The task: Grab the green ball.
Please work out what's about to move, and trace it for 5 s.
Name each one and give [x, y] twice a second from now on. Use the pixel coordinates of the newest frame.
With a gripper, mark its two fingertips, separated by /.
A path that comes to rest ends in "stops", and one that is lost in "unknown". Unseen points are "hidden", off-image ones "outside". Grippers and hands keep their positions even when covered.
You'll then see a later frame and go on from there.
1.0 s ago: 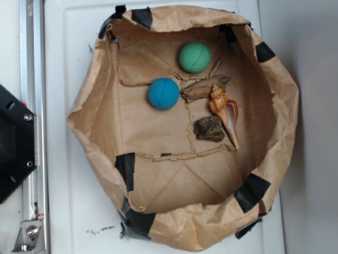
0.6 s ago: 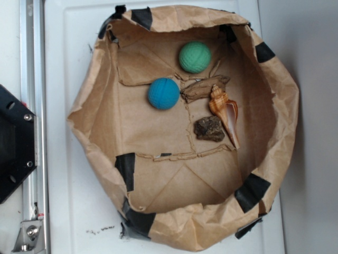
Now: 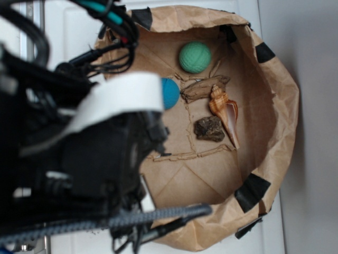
robot's right gripper: [99, 110]/[119, 185] [129, 104]/[175, 152] [148, 90]/[198, 121] [165, 74]/[210, 101] [188, 49]/[232, 76] [188, 48]/[231, 75] [188, 48]/[231, 75] [168, 58]/[211, 86] [161, 58]/[204, 83] [170, 54]/[213, 75] [168, 53]/[211, 71]

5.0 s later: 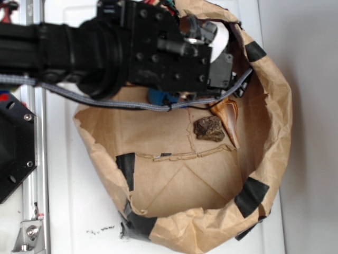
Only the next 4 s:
green ball: hidden hidden hidden hidden hidden hidden hidden [201, 109] [193, 119]
robot's right gripper: [168, 53]/[211, 71] [168, 53]/[212, 69] [178, 47]/[220, 61] [198, 46]/[229, 56] [205, 46]/[229, 54] [207, 47]/[230, 54] [206, 59]/[228, 74] [194, 94]/[205, 114] [192, 110]/[199, 131]

